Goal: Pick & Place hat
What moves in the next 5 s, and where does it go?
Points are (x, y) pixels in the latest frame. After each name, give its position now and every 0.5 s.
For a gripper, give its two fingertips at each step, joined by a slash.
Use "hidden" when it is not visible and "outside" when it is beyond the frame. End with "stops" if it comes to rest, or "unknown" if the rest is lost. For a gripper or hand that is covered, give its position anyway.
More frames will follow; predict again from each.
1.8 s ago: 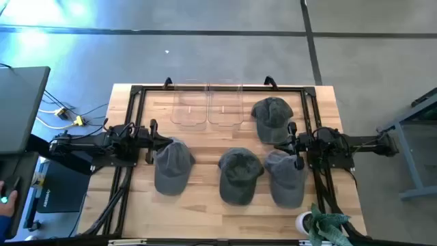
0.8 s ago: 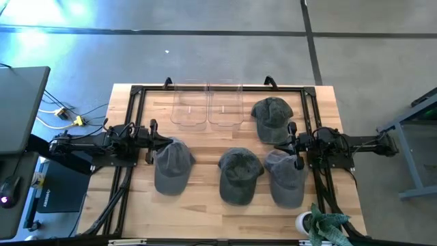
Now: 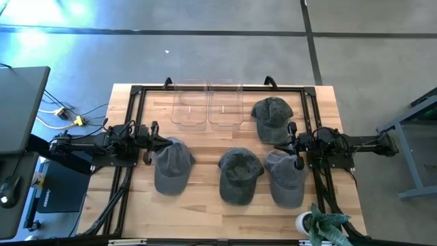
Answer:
gray baseball cap: (173, 167) (173, 167) (173, 167) (173, 167) (175, 165) (179, 173) (182, 184) (182, 191) (190, 187) (204, 173) (212, 150)
robot's left gripper: (173, 145)/(173, 145) (172, 139)/(172, 139) (172, 139)/(172, 141) (156, 144)/(160, 157) (169, 140)/(172, 150) (177, 151)/(176, 158) (185, 161)/(184, 164) (186, 169)/(183, 177) (187, 181)/(187, 181) (201, 167)/(201, 167) (206, 146)/(206, 146)
robot's right gripper: (274, 147)/(274, 147) (274, 147)/(274, 147) (274, 147)/(274, 147) (274, 147)/(274, 147) (274, 147)/(274, 147) (274, 147)/(274, 147) (274, 147)/(274, 147) (274, 147)/(274, 147) (274, 147)/(274, 147) (274, 146)/(274, 146) (281, 133)/(281, 133)

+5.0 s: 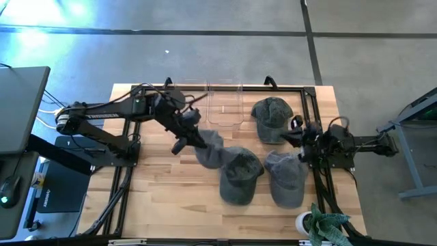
gray baseball cap: (212, 150) (212, 135) (214, 135) (214, 136) (218, 141) (225, 149) (231, 157) (232, 157) (220, 155) (212, 155) (216, 155)
robot's left gripper: (206, 146)/(206, 146) (206, 131)/(206, 131) (207, 129)/(207, 129) (207, 129)/(207, 129) (206, 131)/(206, 131) (209, 134)/(207, 137) (224, 144)/(217, 154) (213, 148)/(210, 151) (200, 144)/(200, 144) (201, 144)/(201, 144) (208, 138)/(208, 138)
robot's right gripper: (281, 133)/(281, 133) (287, 117)/(287, 117) (256, 117)/(255, 117) (231, 133)/(229, 122) (228, 146)/(225, 138) (231, 144)/(231, 144) (229, 140)/(229, 140) (235, 144)/(235, 144) (242, 153)/(242, 152) (234, 142)/(228, 134) (234, 162)/(222, 156)

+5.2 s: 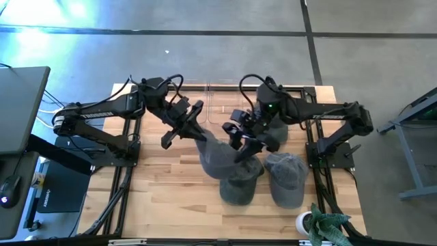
gray baseball cap: (220, 155) (223, 160) (226, 165) (226, 168) (214, 163) (218, 161) (222, 157) (216, 159) (213, 160) (219, 161) (225, 166)
robot's left gripper: (208, 138)/(208, 138) (206, 140)/(204, 142) (221, 153)/(208, 159) (206, 167)/(193, 170) (196, 159)/(192, 160) (203, 156)/(203, 156) (214, 153)/(214, 153) (208, 151)/(208, 151) (205, 148)/(205, 148) (208, 150)/(208, 150) (216, 160)/(207, 164)
robot's right gripper: (238, 163)/(230, 160) (236, 157)/(236, 156) (234, 149)/(234, 149) (245, 147)/(245, 147) (245, 150)/(245, 150) (243, 149)/(235, 142) (245, 162)/(231, 154) (248, 164)/(238, 157) (244, 163)/(235, 155) (247, 161)/(247, 161) (241, 156)/(240, 156)

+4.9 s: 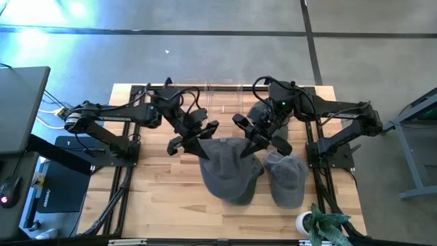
gray baseball cap: (226, 166) (223, 164) (229, 161) (231, 160) (232, 159) stops
robot's left gripper: (218, 157)/(211, 161) (204, 164)/(194, 167) (220, 151)/(212, 155) (221, 150)/(217, 152) (222, 152)/(222, 152) (219, 154)/(219, 154) (212, 155)/(212, 155) (211, 157)/(211, 157) (215, 157)/(215, 157) (216, 156)/(216, 156) (220, 154)/(220, 154)
robot's right gripper: (241, 156)/(241, 156) (246, 157)/(245, 157) (243, 156)/(242, 156) (243, 157)/(243, 156) (240, 160)/(232, 153) (247, 165)/(237, 159) (251, 171)/(242, 163) (250, 164)/(243, 156) (247, 169)/(236, 156) (255, 171)/(245, 160) (244, 163)/(236, 150)

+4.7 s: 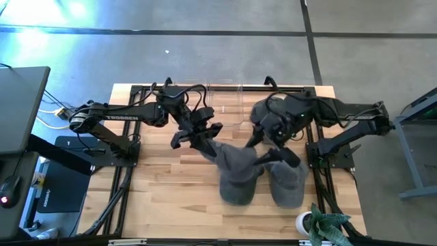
gray baseball cap: (235, 160) (235, 161) (234, 161) (232, 161) (233, 164) (232, 166) (226, 165) (221, 165) (221, 166) (216, 166) (194, 147)
robot's left gripper: (217, 156)/(217, 156) (221, 155)/(221, 155) (221, 156)/(221, 156) (220, 157)/(220, 157) (219, 156)/(219, 156) (214, 158)/(214, 158) (209, 168)/(199, 170) (204, 166)/(193, 168) (217, 159)/(209, 161) (214, 161)/(214, 161) (211, 150)/(211, 150)
robot's right gripper: (253, 163)/(244, 151) (246, 162)/(240, 149) (249, 173)/(239, 163) (238, 165)/(230, 154) (241, 169)/(234, 164) (238, 166)/(237, 166) (236, 158)/(236, 158) (237, 159)/(237, 159) (234, 158)/(233, 158) (234, 158)/(232, 157) (242, 148)/(241, 143)

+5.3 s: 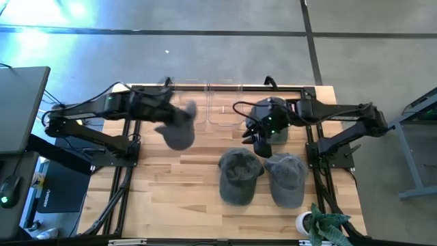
gray baseball cap: (178, 127) (195, 111) (207, 109) (207, 105) (207, 101) (206, 103) (204, 107) (202, 111) (204, 106) (209, 95) (211, 90)
robot's left gripper: (192, 115)/(192, 115) (202, 95)/(202, 95) (212, 93)/(212, 93) (211, 89)/(211, 89) (208, 87)/(208, 87) (208, 87)/(208, 87) (208, 87)/(208, 87) (207, 87)/(207, 87) (196, 80)/(197, 81) (169, 68)/(169, 75) (177, 77)/(180, 87)
robot's right gripper: (242, 142)/(242, 137) (232, 140)/(230, 130) (235, 139)/(235, 123) (228, 128)/(229, 115) (222, 118)/(227, 107) (220, 126)/(221, 118) (223, 117)/(225, 112) (223, 118)/(224, 117) (230, 124)/(230, 123) (243, 115)/(243, 115) (243, 112)/(243, 112)

